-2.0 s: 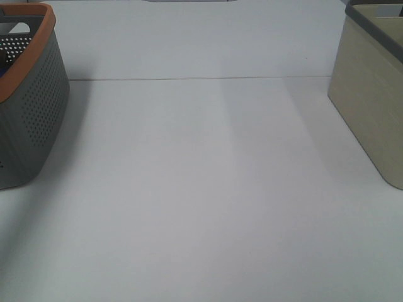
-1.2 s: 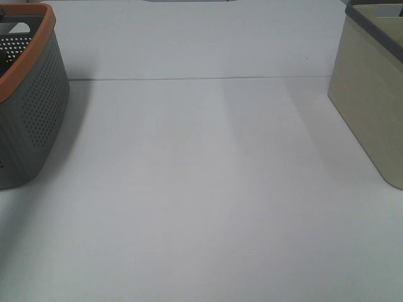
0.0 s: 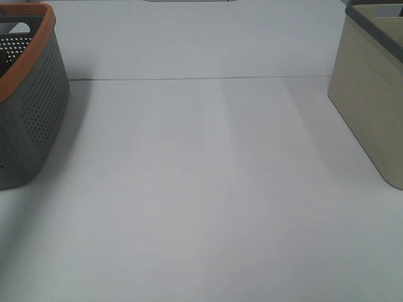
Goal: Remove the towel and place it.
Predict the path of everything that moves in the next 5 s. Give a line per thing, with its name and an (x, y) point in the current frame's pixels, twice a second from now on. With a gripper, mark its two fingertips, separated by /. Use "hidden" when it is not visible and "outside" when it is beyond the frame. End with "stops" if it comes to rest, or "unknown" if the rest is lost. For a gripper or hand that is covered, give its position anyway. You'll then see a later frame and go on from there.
dark gray towel: hidden (5, 52) (11, 34) (12, 8) (86, 15) (130, 27) (190, 50) (177, 69) (184, 70) (180, 70) (179, 70)
right gripper: outside outside outside outside outside outside outside (312, 93)/(338, 81) (243, 116)/(266, 100) (197, 148)/(218, 128) (175, 134)/(194, 118)

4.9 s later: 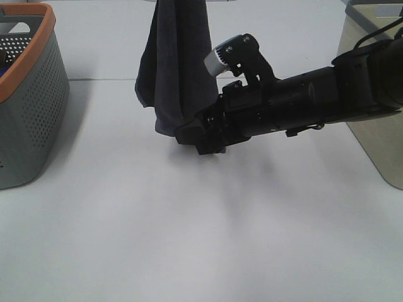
dark gray towel: (179, 70) (179, 70) (179, 69) (182, 69) (180, 70) (164, 66) (172, 60) (186, 55) (196, 47) (186, 39) (202, 82)
right gripper: (176, 135)/(195, 119) (169, 128)/(187, 113) (163, 128)/(180, 114) (159, 127)/(172, 117) (164, 130)/(169, 125) (190, 117)/(192, 113) outside outside outside outside (281, 79)/(283, 74)

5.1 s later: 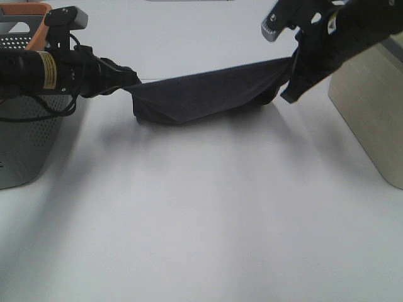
dark gray towel: (207, 93) (204, 126) (203, 142) (202, 154) (202, 159) (203, 161) stops
left gripper: (140, 82)/(138, 87) (139, 129)/(137, 139) (142, 154)/(139, 164) (146, 175)/(141, 183) (141, 138)/(137, 144) (132, 74)/(129, 78) (123, 9)/(121, 11) outside outside outside outside
right gripper: (281, 79)/(283, 74) (276, 144)/(277, 139) (275, 175)/(276, 170) (276, 198)/(277, 193) (277, 159)/(283, 160) (280, 90)/(291, 98) (282, 20)/(299, 36) outside outside outside outside

